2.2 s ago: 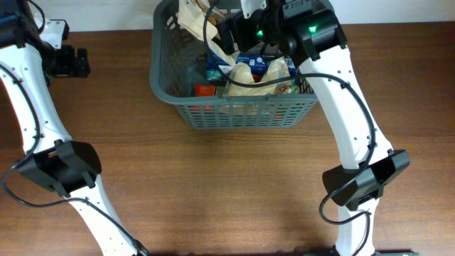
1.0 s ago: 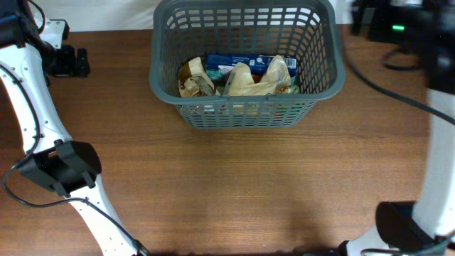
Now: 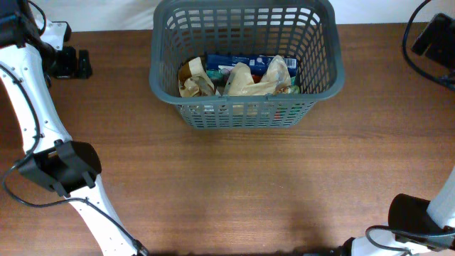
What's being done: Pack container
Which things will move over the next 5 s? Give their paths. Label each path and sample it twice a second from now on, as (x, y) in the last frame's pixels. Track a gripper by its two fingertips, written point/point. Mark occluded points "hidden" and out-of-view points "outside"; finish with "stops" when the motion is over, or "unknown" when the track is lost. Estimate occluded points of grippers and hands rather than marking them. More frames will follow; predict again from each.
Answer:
robot's left gripper: (58, 71)/(94, 70) (58, 71)/(94, 70) (58, 71)/(94, 70) (58, 72)/(94, 70) (58, 72)/(94, 70) (58, 72)/(94, 70) (58, 72)/(94, 70) (89, 45)/(136, 60) (123, 98)/(169, 118) (139, 151)/(178, 165) (141, 160)/(177, 173)
robot's right gripper: (422, 39)/outside (423, 39)/outside outside (381, 145)/(420, 164) (354, 160)/(389, 175) (350, 162)/(384, 177) stops

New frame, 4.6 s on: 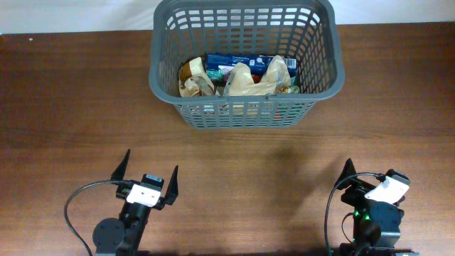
robot's left gripper: (136, 152)/(175, 164) (141, 160)/(177, 173) stops

